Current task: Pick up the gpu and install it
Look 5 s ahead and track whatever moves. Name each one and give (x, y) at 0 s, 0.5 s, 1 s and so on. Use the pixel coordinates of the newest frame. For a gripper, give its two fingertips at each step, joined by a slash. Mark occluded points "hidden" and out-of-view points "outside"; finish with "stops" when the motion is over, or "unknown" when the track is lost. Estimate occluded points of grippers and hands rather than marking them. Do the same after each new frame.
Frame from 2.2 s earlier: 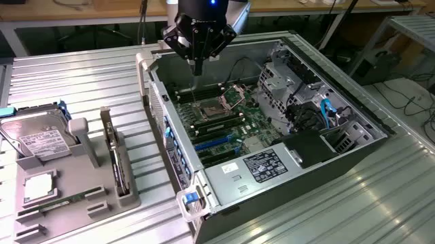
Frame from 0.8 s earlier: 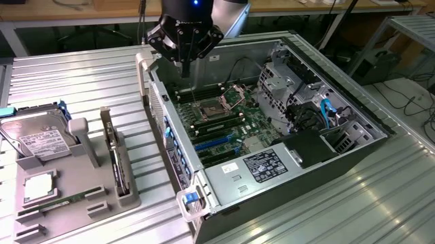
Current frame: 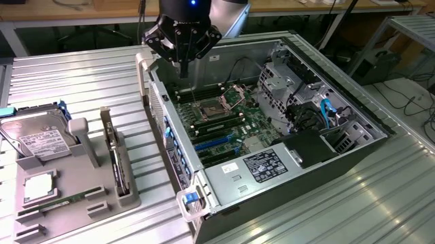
gripper: (183, 76)/(183, 76) (182, 76)/(181, 76) (180, 76)/(180, 76) (178, 77)/(178, 77) (177, 77)/(177, 77) (175, 77)/(175, 77) (173, 77)/(173, 78) (172, 78)/(171, 78) (169, 78)/(169, 79) (168, 79)/(167, 79) (165, 80)/(165, 80)

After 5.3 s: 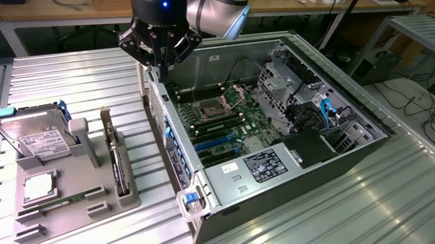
gripper: (165, 80)/(164, 80) (163, 80)/(163, 80) (161, 81)/(161, 81) (159, 81)/(159, 81) (156, 83)/(156, 83) (152, 85)/(152, 85) (148, 89)/(147, 89) (142, 93)/(142, 93) (133, 97)/(132, 97) (124, 100)/(124, 100) (114, 103)/(114, 103)

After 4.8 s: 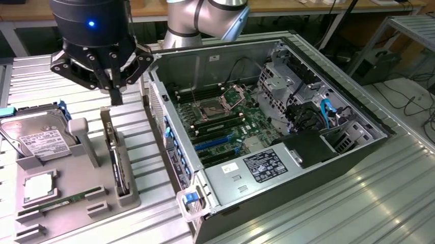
gripper: (119, 102)/(118, 102) (107, 105)/(107, 105) (99, 107)/(98, 107) (96, 108)/(96, 108) (98, 108)/(94, 108) (108, 106)/(84, 110) (112, 107)/(77, 113) (112, 110)/(78, 116) (114, 111)/(80, 117) (115, 112)/(81, 119) (115, 116)/(81, 124)

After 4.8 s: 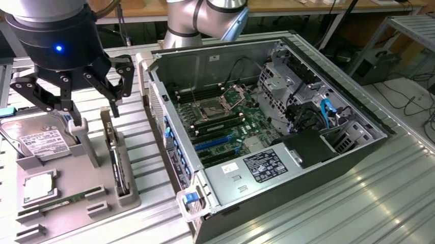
gripper: (115, 115)/(81, 122) (115, 118)/(81, 125) (115, 120)/(82, 128) (115, 123)/(82, 131) (116, 125)/(83, 134) (116, 128)/(83, 137) (116, 130)/(84, 140) (116, 132)/(84, 142) (117, 135)/(84, 145) (117, 137)/(84, 147) (117, 139)/(85, 150)

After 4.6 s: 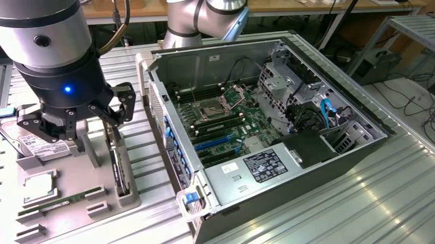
gripper: (117, 137)/(84, 148) (117, 140)/(85, 150) (118, 143)/(86, 153) (119, 146)/(87, 156) (120, 150)/(89, 158) (121, 153)/(90, 161) (122, 156)/(92, 163) (123, 158)/(94, 165) (126, 157)/(97, 163) stops

